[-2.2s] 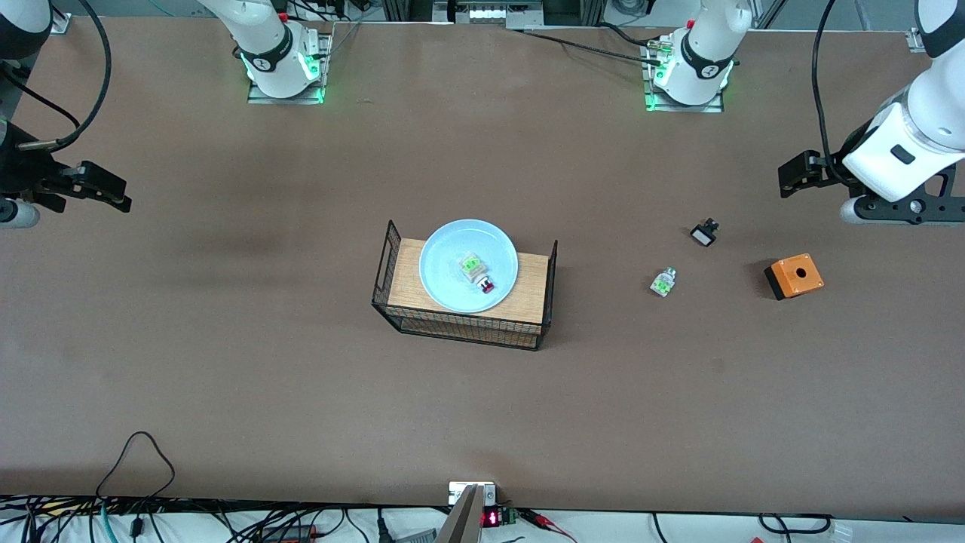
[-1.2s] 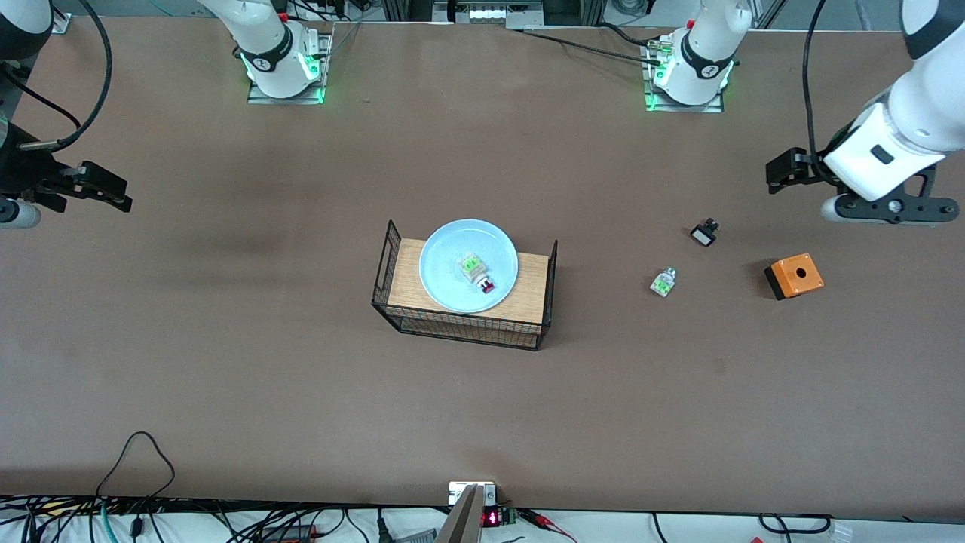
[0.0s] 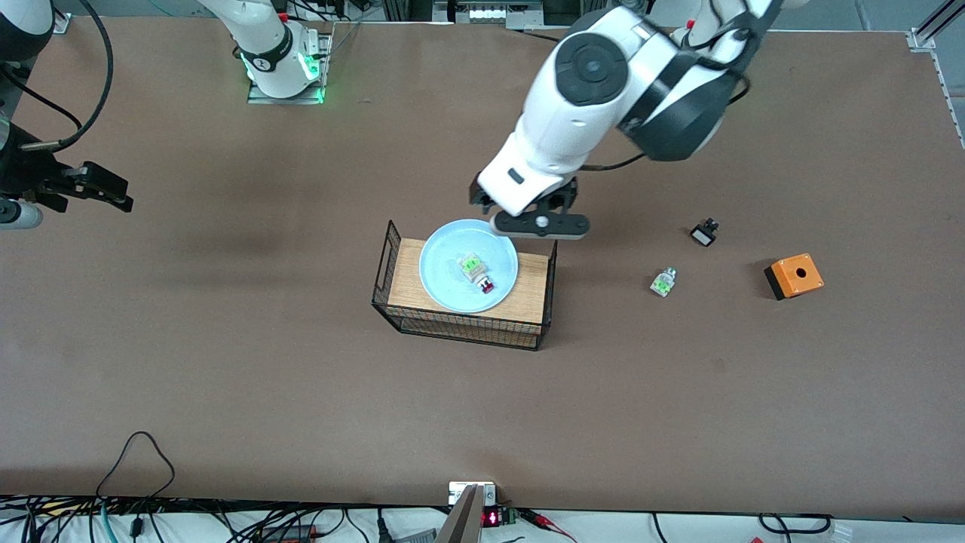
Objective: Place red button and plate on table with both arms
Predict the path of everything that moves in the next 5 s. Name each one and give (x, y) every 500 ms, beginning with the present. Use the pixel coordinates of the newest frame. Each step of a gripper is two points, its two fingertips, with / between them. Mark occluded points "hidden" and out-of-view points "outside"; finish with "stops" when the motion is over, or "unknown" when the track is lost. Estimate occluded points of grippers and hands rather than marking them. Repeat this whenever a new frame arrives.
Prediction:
red button with green-white body: (477, 273) hidden hidden hidden hidden hidden (698, 275) (732, 290) hidden hidden hidden
robot's left gripper: (488, 208)/(541, 211) (453, 255)/(499, 244) (451, 273)/(492, 257) (462, 273)/(486, 264) (465, 273)/(484, 265) (538, 238)/(561, 232) (690, 276)/(713, 279) (733, 294)/(753, 301) (730, 303)/(747, 311) (722, 299)/(747, 310) (728, 294)/(769, 314)
robot's right gripper: (70, 208)/(130, 207) (71, 208)/(131, 208) (68, 209)/(127, 210) (69, 210)/(128, 211) (74, 212)/(133, 213) (95, 212)/(152, 212) (236, 189)/(290, 192) (352, 193)/(398, 211) (403, 209)/(438, 237) (424, 230)/(448, 265) (424, 233)/(447, 268)

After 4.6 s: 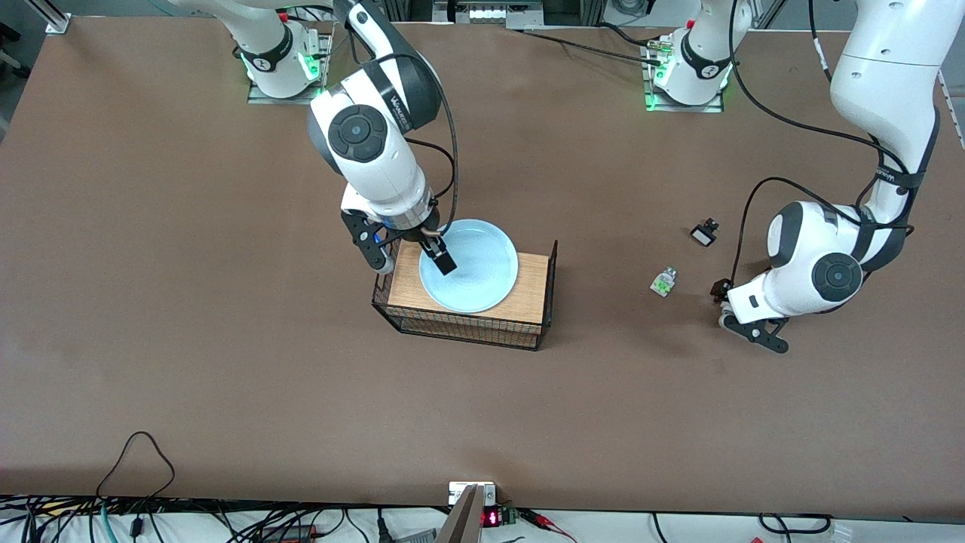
light blue plate: (469, 265) (470, 266) (472, 267) (473, 269) (473, 272) (466, 272) (439, 265) (398, 265) (297, 272) (234, 255) (243, 255)
robot's left gripper: (719, 299)/(750, 314) (739, 284)/(783, 304) (755, 247)/(808, 266) (796, 225)/(859, 239) (813, 194)/(880, 202) (786, 185)/(850, 189) stops
robot's right gripper: (424, 231)/(447, 267) (425, 233)/(448, 267) (430, 233)/(450, 262) (434, 240)/(446, 257) (441, 246)/(443, 249) (442, 235)/(443, 236) (429, 206)/(430, 207) (361, 223)/(362, 224) (252, 244)/(253, 245) (185, 243)/(186, 244) (203, 257)/(204, 257)

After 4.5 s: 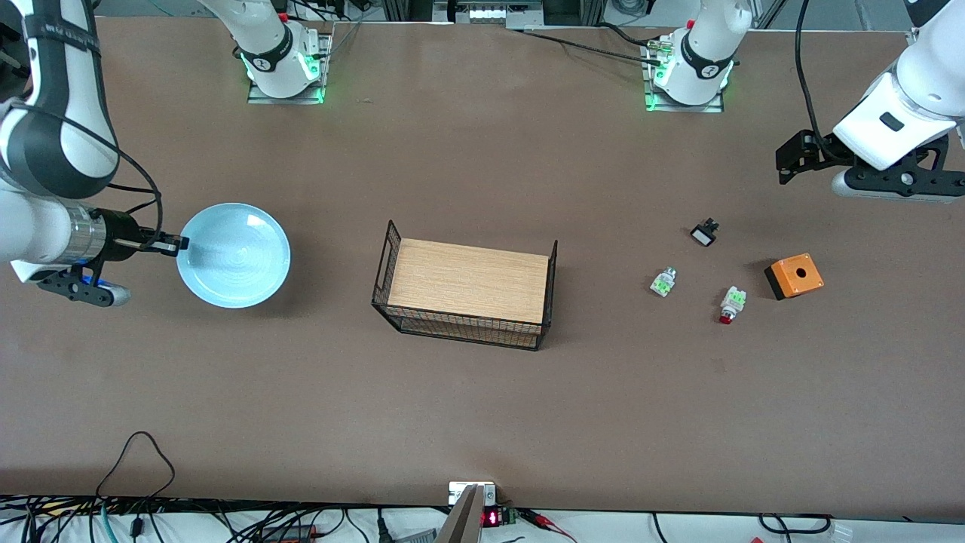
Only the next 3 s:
light blue plate: (234, 255) (243, 255) (252, 255) (261, 255) stops
robot's right gripper: (185, 243)/(186, 243) (202, 257)/(204, 257) (213, 256)/(217, 256) (193, 252)/(226, 251) (165, 240)/(213, 239) (66, 222)/(130, 224) (48, 222)/(108, 228)

